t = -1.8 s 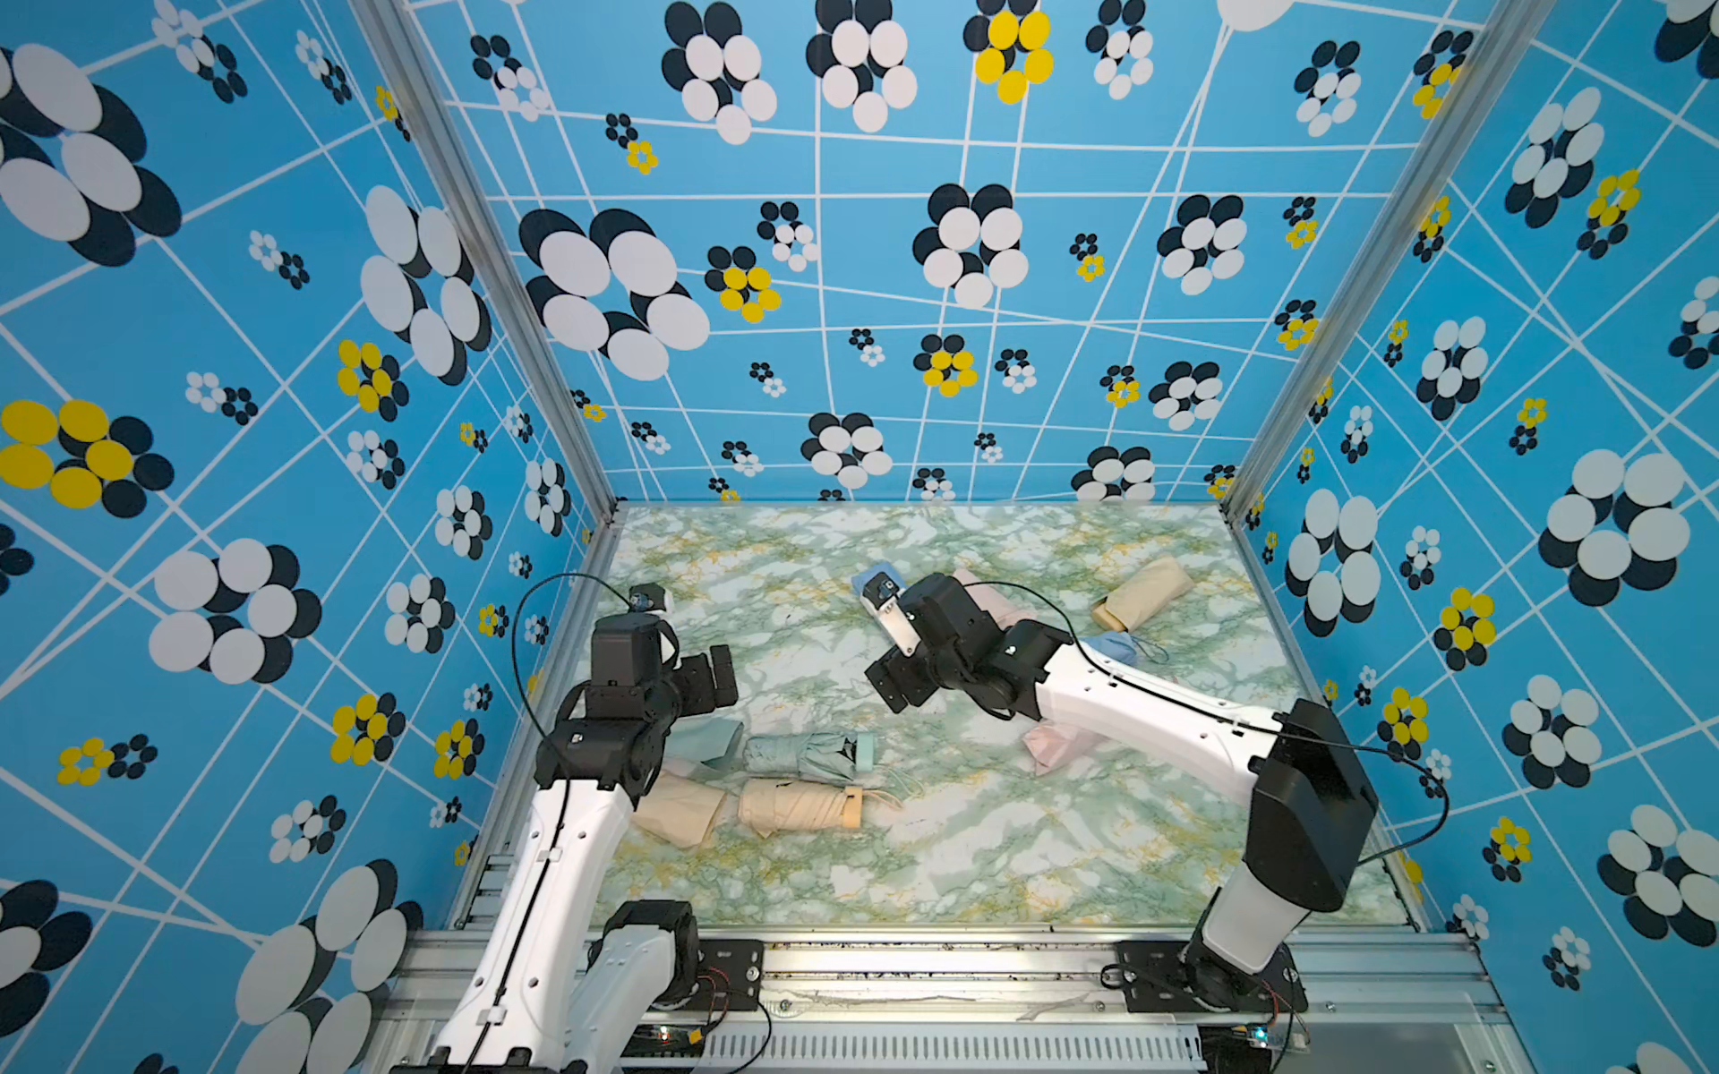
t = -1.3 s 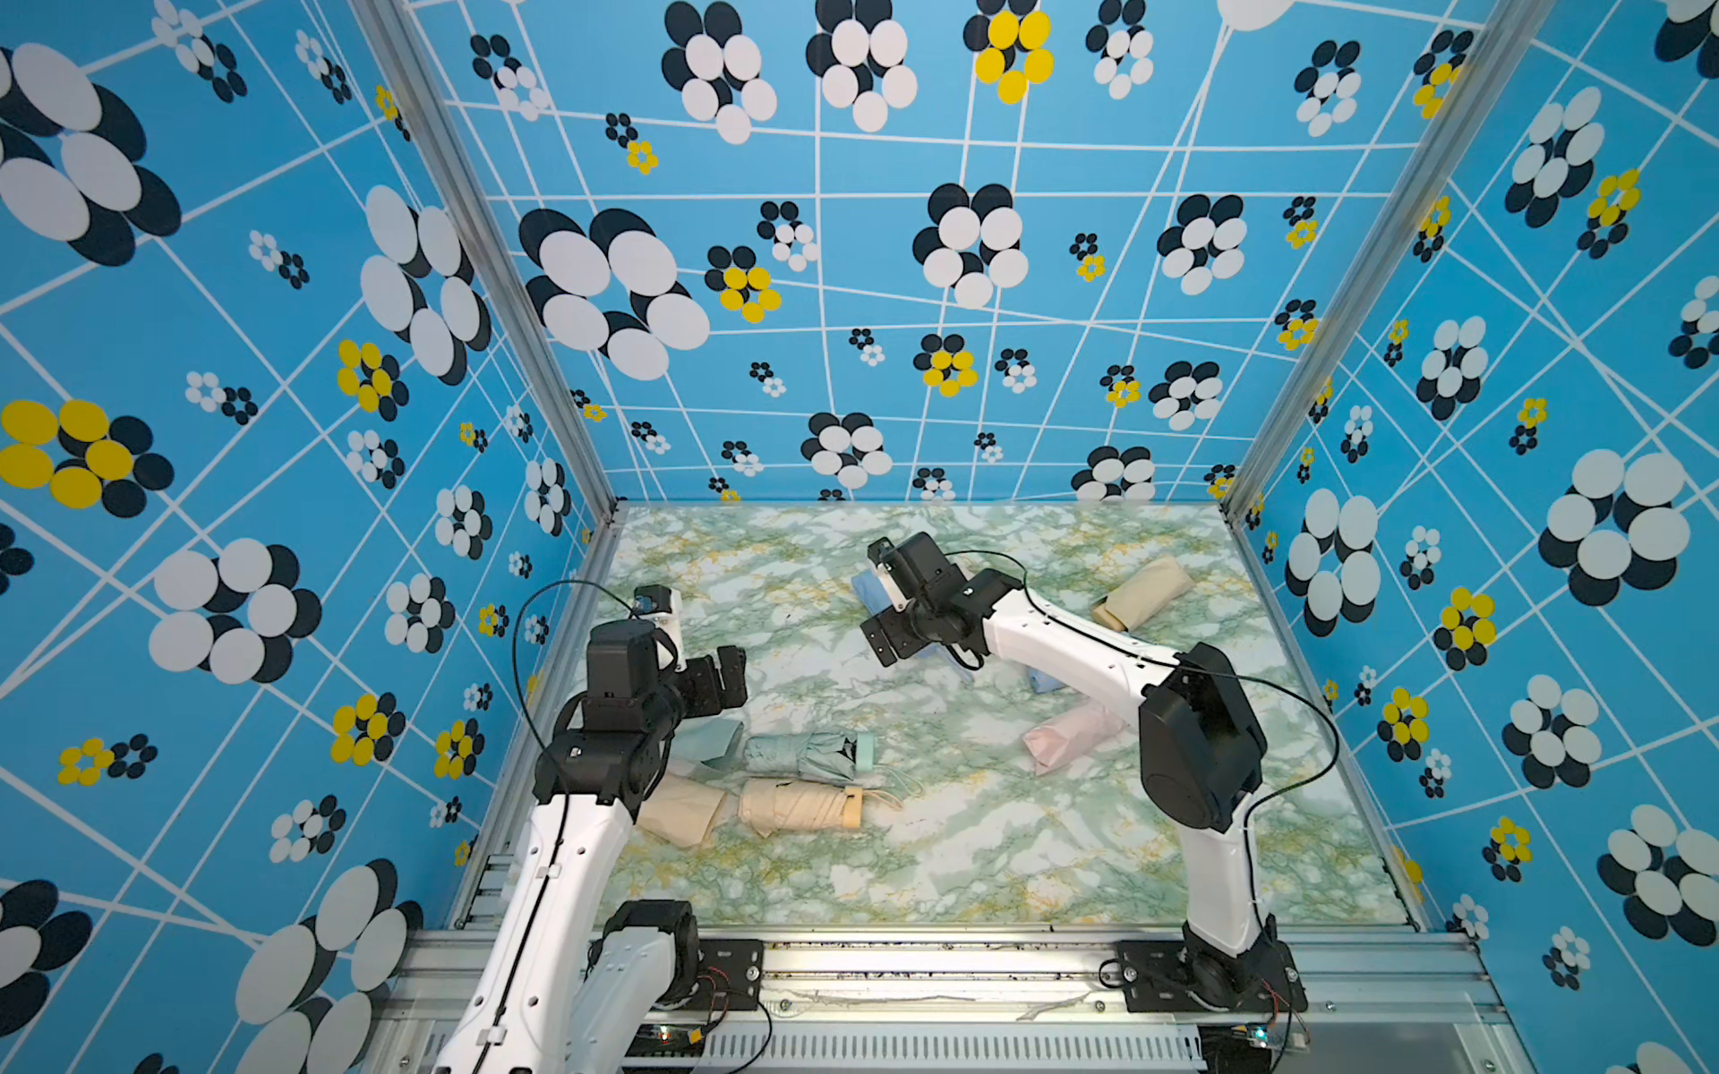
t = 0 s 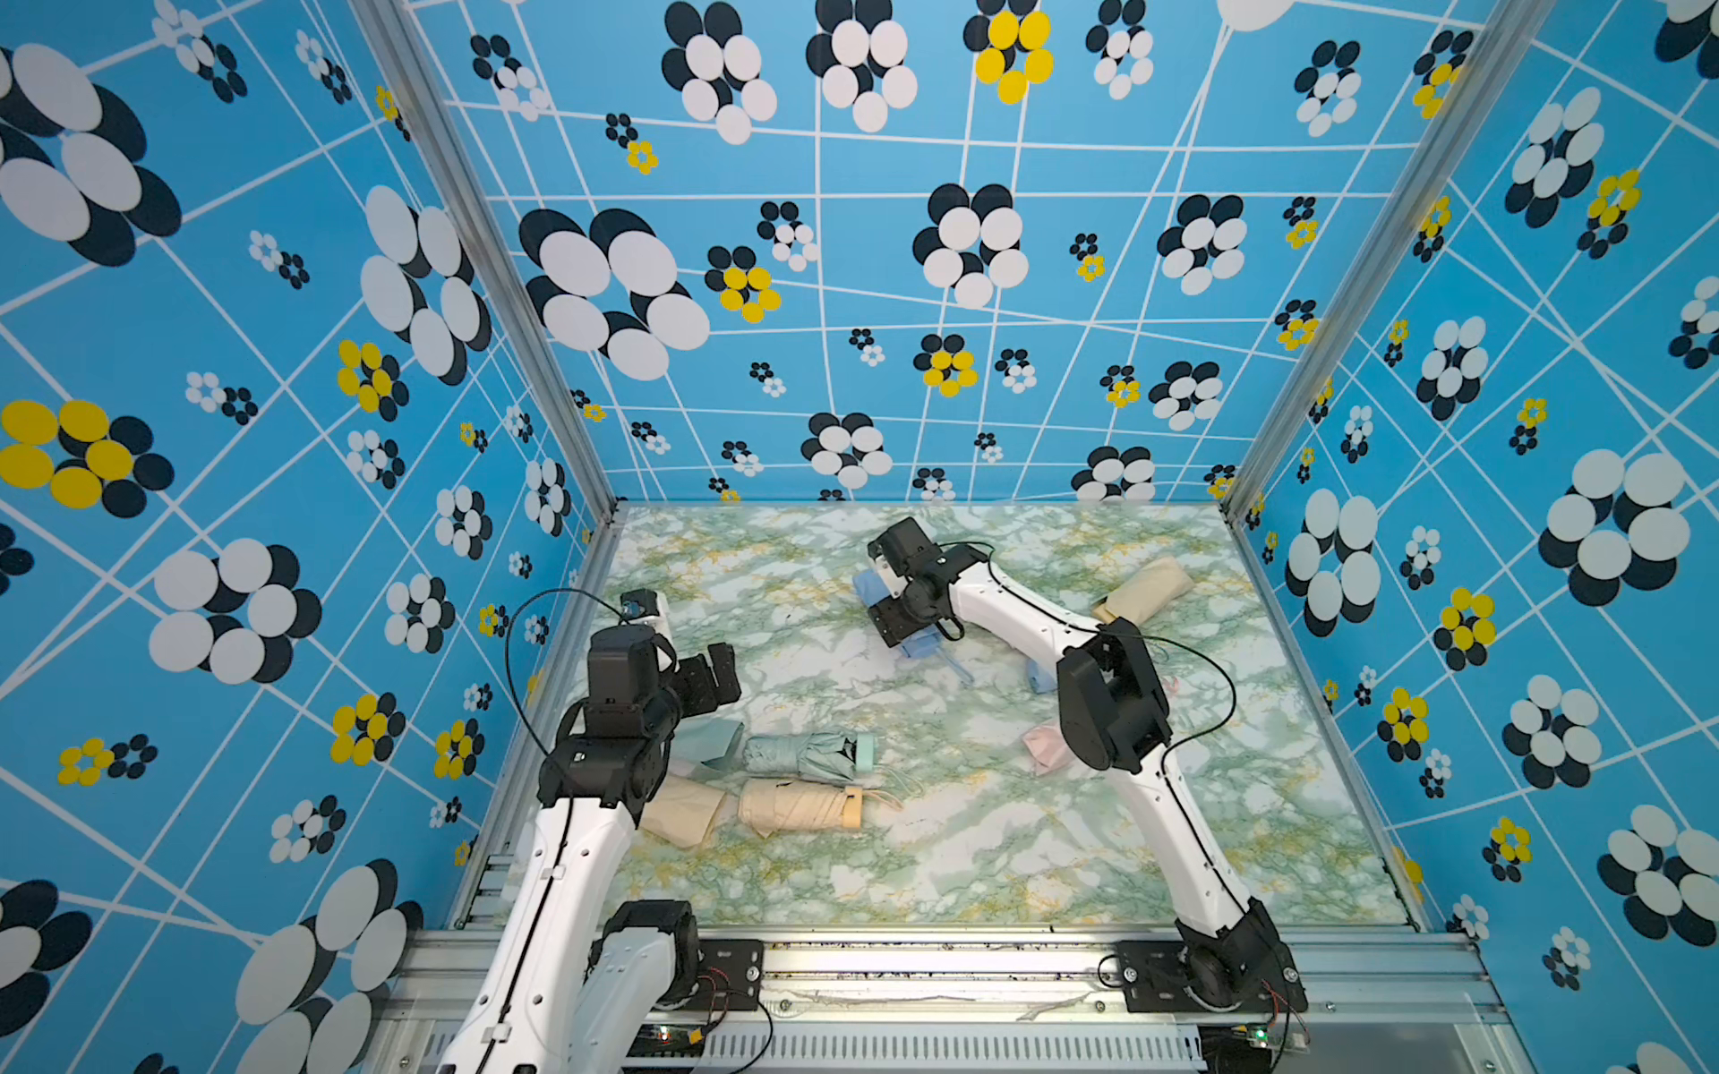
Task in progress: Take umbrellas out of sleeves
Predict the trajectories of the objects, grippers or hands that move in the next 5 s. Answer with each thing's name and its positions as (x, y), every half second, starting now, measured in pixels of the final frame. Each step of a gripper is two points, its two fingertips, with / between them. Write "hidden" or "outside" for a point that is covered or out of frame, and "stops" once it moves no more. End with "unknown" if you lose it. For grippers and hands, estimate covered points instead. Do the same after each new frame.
blue umbrella sleeve: (894, 612) (894, 612) (861, 657) (826, 690) stops
blue folded umbrella: (902, 620) (902, 620) (871, 663) (839, 693) stops
robot's left gripper: (660, 666)/(730, 650) (661, 667)/(731, 651) (661, 669)/(731, 653) (659, 674)/(726, 656) (684, 676)/(731, 657) (721, 690)/(754, 671) (738, 696)/(764, 682) (750, 704)/(765, 696) (763, 703)/(766, 701) stops
robot's right gripper: (882, 630)/(922, 606) (894, 631)/(915, 617) (879, 667)/(891, 646) (835, 713)/(838, 688) (833, 718)/(838, 678) (842, 651)/(859, 596) (893, 702)/(921, 652) (897, 709)/(931, 662) (898, 708)/(933, 661) (898, 716)/(929, 668) (887, 710)/(910, 664)

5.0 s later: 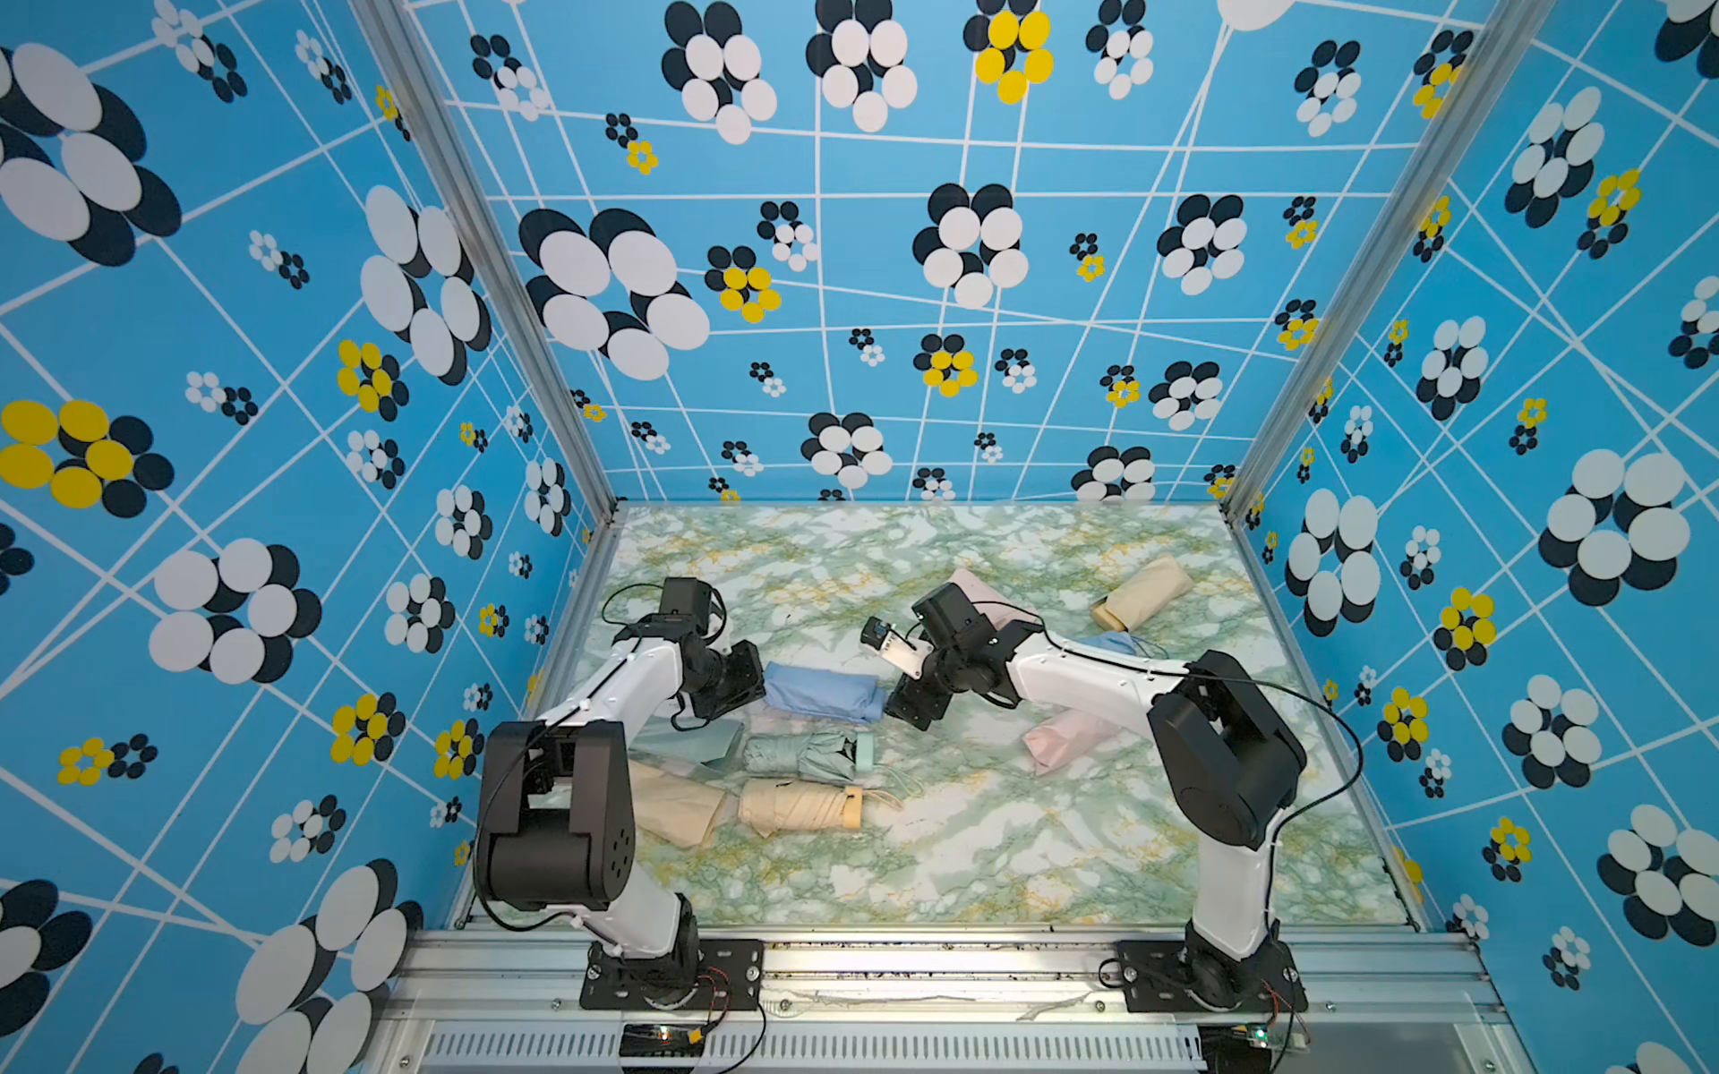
blue umbrella sleeve: (819, 693) (819, 693) (819, 693) (818, 693) (815, 692) (811, 690) (807, 690) (800, 690) (793, 690) (785, 690) (774, 690)
robot's left gripper: (763, 692)/(764, 692) (763, 698)/(765, 697) (765, 700)/(767, 699) (765, 700)/(767, 699) (764, 700)/(765, 699) (755, 699)/(756, 698) (750, 699)/(751, 698) (745, 697)/(746, 697) (736, 691)/(737, 690) (728, 694)/(728, 693) (714, 689)/(715, 688)

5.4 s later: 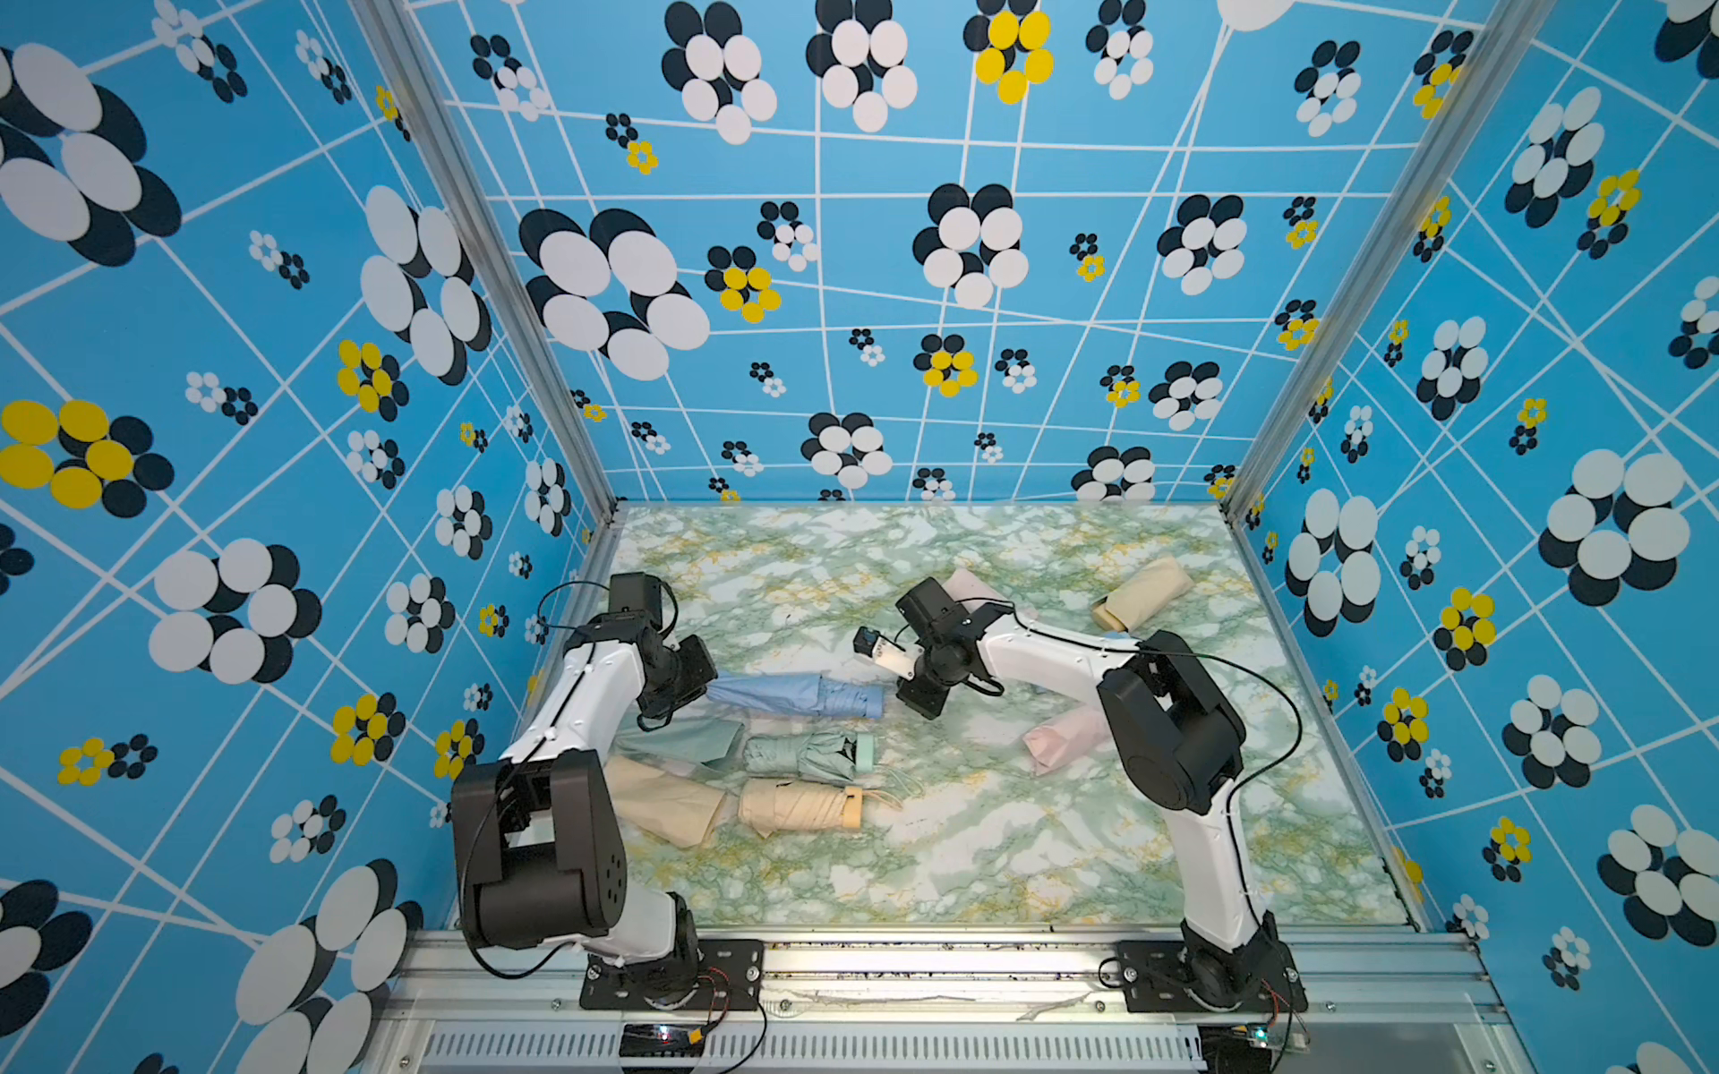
blue umbrella sleeve: (763, 690) (754, 690) (745, 690) (734, 690) (723, 690) (714, 688) (703, 687) (695, 692) stops
robot's left gripper: (703, 688)/(703, 687) (690, 686)/(691, 685) (681, 686)/(682, 685) (671, 679)/(672, 678) (660, 682)/(662, 681) (653, 680)/(654, 679) (645, 684)/(646, 683) (635, 687)/(636, 686) (614, 692)/(650, 676) (621, 663)/(680, 630) (685, 630)/(743, 607)
robot's right gripper: (903, 696)/(903, 695) (903, 696)/(903, 695) (903, 696)/(903, 695) (902, 697)/(903, 696) (902, 697)/(902, 696) (901, 698)/(902, 697) (901, 698)/(902, 697) (900, 698)/(901, 697) (899, 703)/(902, 694) (900, 695)/(917, 657) (911, 641)/(955, 590)

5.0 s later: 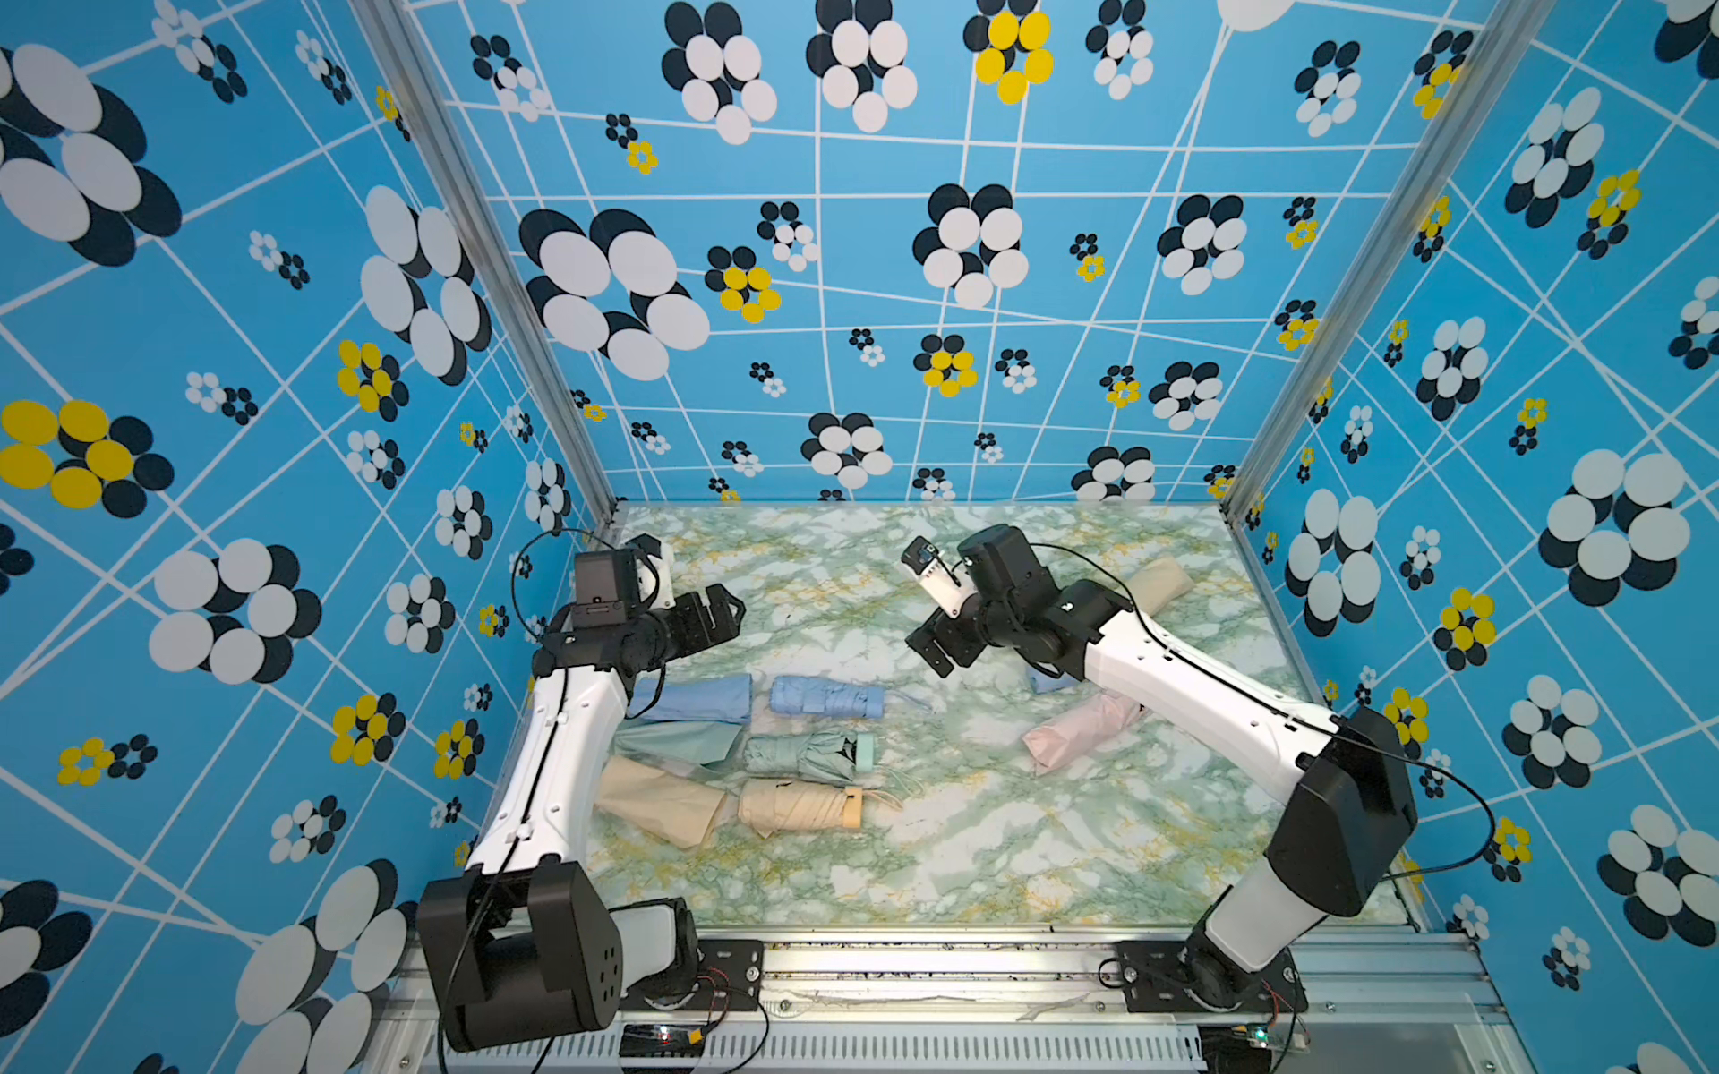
pink umbrella sleeve: (991, 607) (991, 607) (991, 607) (991, 607) (989, 609) (972, 620) (917, 632) (861, 644) (840, 650) stops
pink folded umbrella: (999, 612) (999, 612) (999, 612) (999, 612) (997, 614) (980, 626) (927, 636) (871, 647) (851, 651) stops
robot's left gripper: (685, 630)/(743, 607) (736, 626)/(793, 613) (736, 629)/(794, 619) (735, 628)/(794, 618) (737, 627)/(795, 618) (737, 626)/(795, 617) (737, 628)/(795, 619) (719, 632)/(777, 619) (705, 628)/(763, 611) (703, 635)/(759, 610) (721, 636)/(772, 601)
robot's right gripper: (911, 641)/(955, 590) (953, 619)/(1008, 587) (967, 607)/(1020, 584) (972, 605)/(1018, 584) (976, 622)/(1005, 606) (975, 623)/(993, 610) (910, 647)/(923, 628) (849, 655)/(858, 632) (829, 662)/(841, 622) (823, 621)/(843, 570) (874, 621)/(909, 574)

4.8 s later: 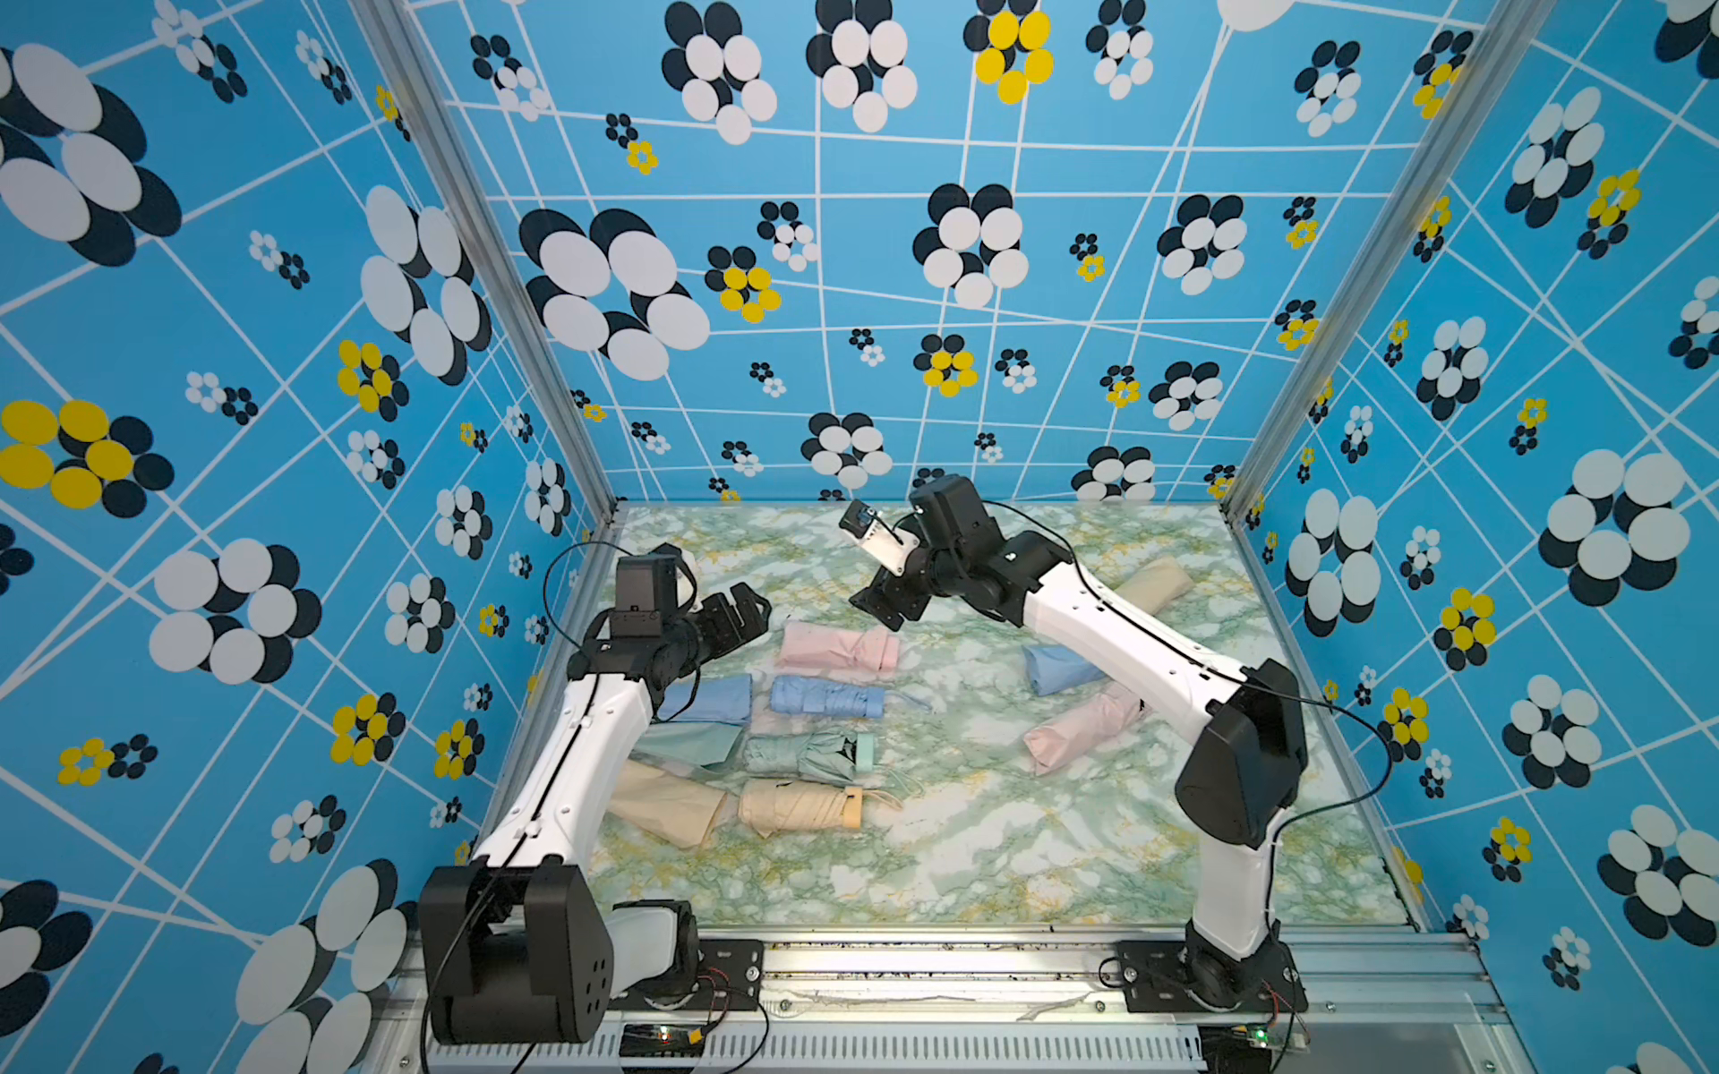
robot's left gripper: (714, 636)/(768, 606) (728, 643)/(778, 606) (754, 633)/(794, 600) (769, 636)/(796, 611) (777, 640)/(796, 620) (786, 631)/(791, 626) stops
robot's right gripper: (853, 601)/(884, 548) (894, 643)/(934, 603) (903, 646)/(943, 615) (908, 655)/(947, 625) (908, 660)/(947, 630) (908, 663)/(946, 632) (905, 673)/(932, 623) (905, 682)/(915, 627) (897, 674)/(903, 628) (895, 674)/(900, 636) (890, 669)/(894, 639)

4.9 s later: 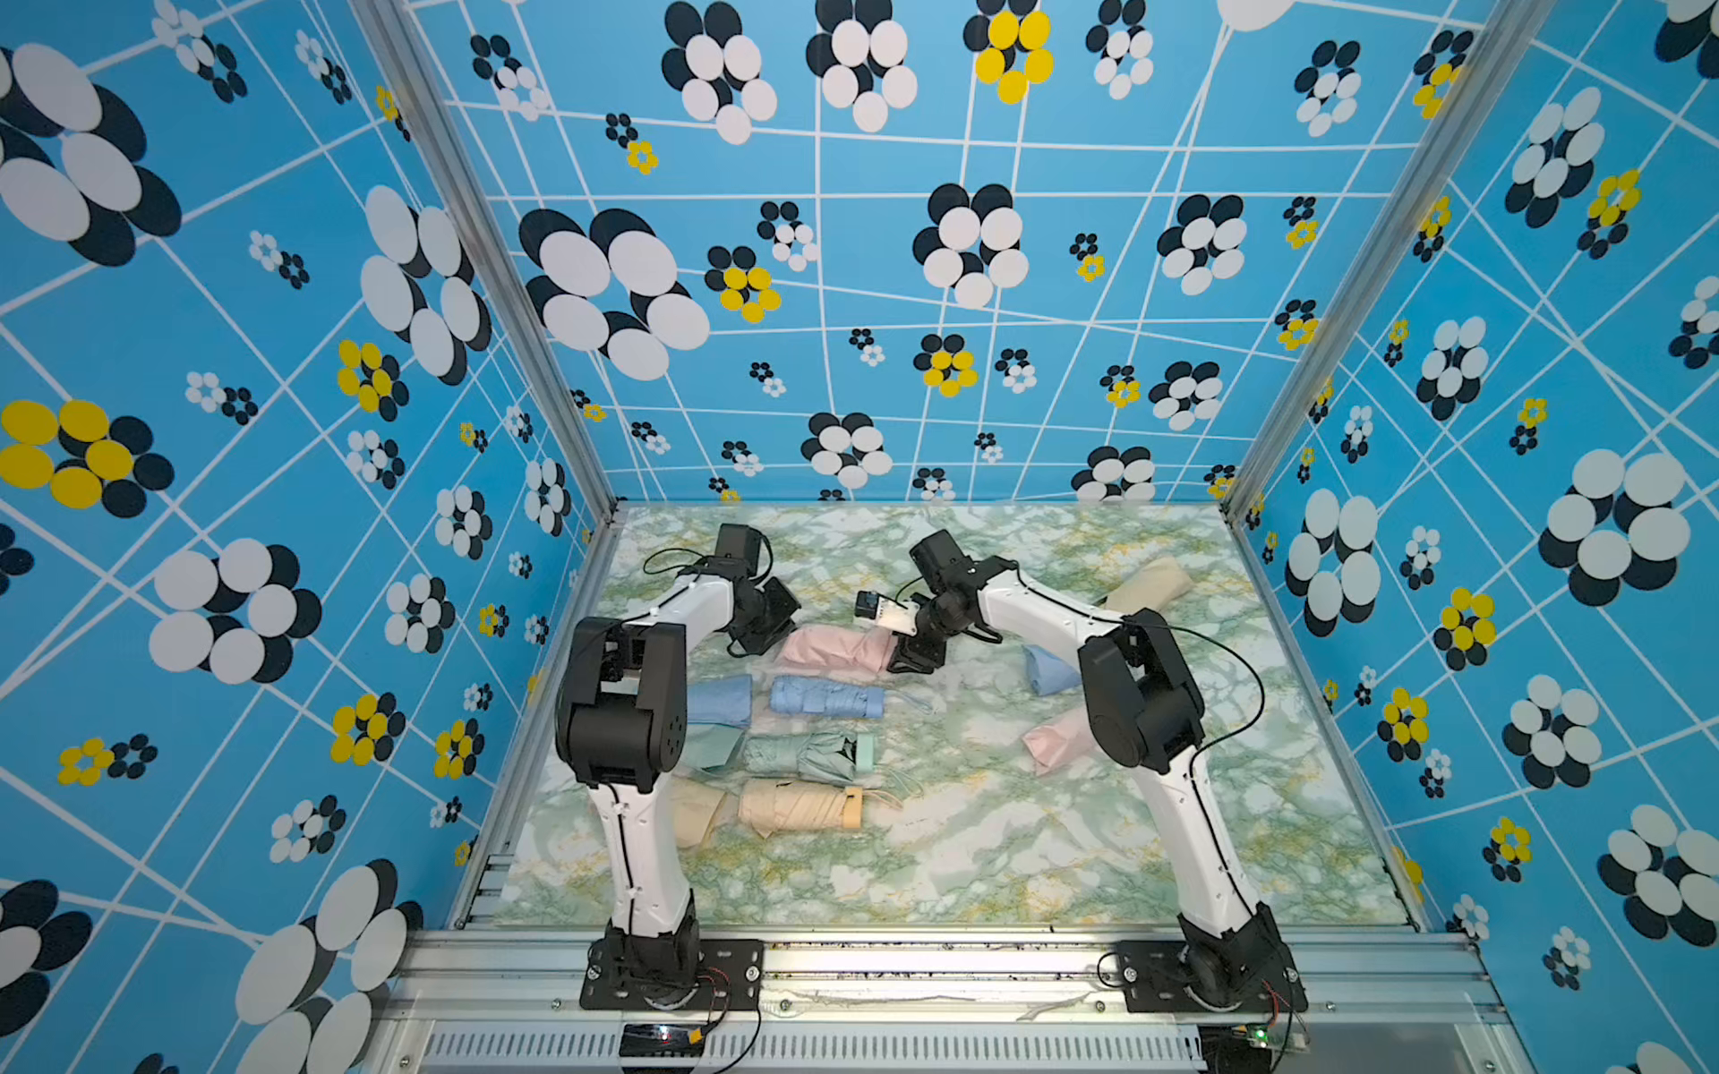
pink umbrella sleeve: (833, 650) (832, 650) (829, 650) (826, 652) (822, 652) (818, 652) (814, 652) (810, 652) (802, 652) stops
robot's left gripper: (794, 628)/(795, 627) (794, 627)/(795, 626) (794, 626)/(795, 625) (783, 627)/(784, 626) (776, 629)/(777, 628) (770, 632)/(771, 631) (764, 633)/(765, 632) (758, 631)/(758, 630) (750, 633)/(751, 632) (741, 635)/(742, 634) (733, 636)/(734, 636)

